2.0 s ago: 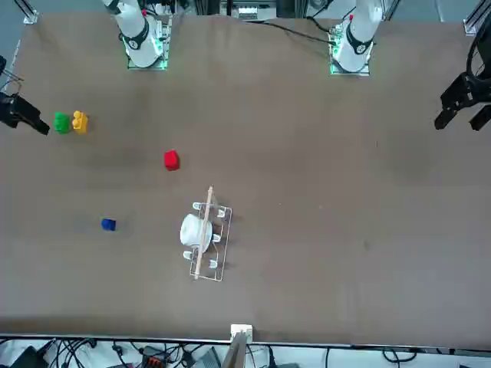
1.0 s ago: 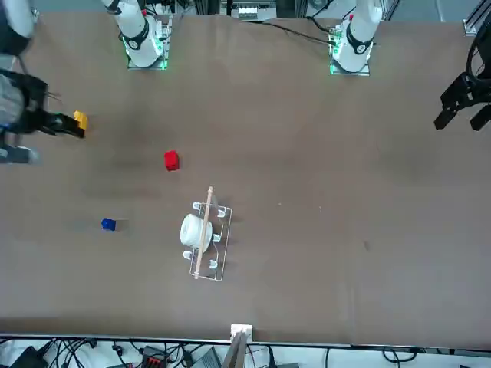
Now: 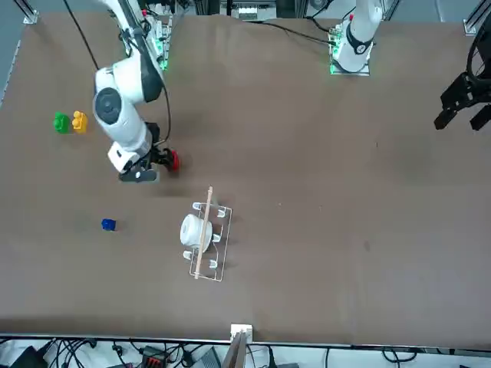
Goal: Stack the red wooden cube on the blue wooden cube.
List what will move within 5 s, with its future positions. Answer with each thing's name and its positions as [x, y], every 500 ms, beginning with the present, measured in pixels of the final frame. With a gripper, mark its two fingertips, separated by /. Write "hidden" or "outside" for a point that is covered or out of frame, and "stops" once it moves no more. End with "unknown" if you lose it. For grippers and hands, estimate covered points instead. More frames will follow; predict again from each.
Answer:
red wooden cube: [172, 160] [172, 160] [172, 160] [172, 160] [172, 160] [172, 160] [172, 161] [170, 163] [155, 170] [125, 178] [93, 189]
left gripper: [172, 163]/[154, 163] [178, 157]/[161, 159] [180, 154]/[164, 156] [183, 153]/[166, 155] [183, 156]/[166, 158] [183, 157]/[166, 159] [182, 159]/[166, 161] [179, 161]/[163, 163] [164, 167]/[147, 170] [135, 174]/[116, 179] [104, 184]/[84, 190]

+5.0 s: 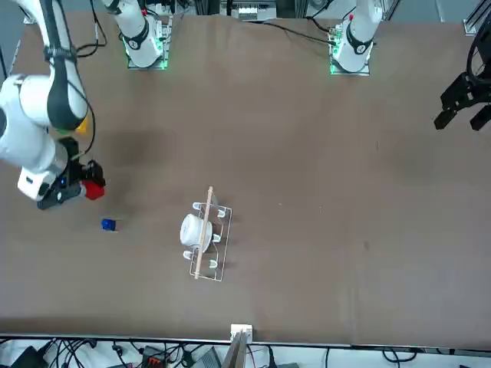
red wooden cube: [93, 189] [91, 207] [92, 216] [95, 220] [99, 222] stops
left gripper: [104, 184]/[84, 190] [101, 202]/[81, 209] [101, 211]/[83, 219] [105, 215]/[86, 223] [109, 218]/[91, 225] stops

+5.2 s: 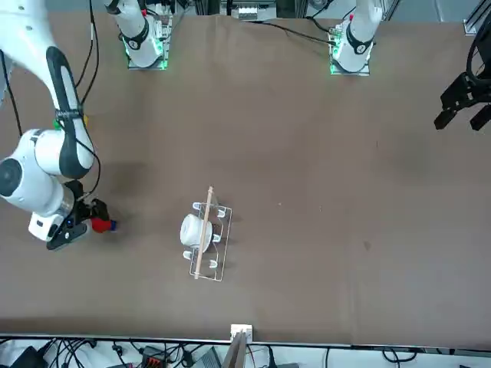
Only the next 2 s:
left gripper: [108, 219]/[87, 226] [101, 203]/[77, 212] [96, 180]/[69, 187] [84, 157]/[53, 162] [72, 148]/[40, 147]

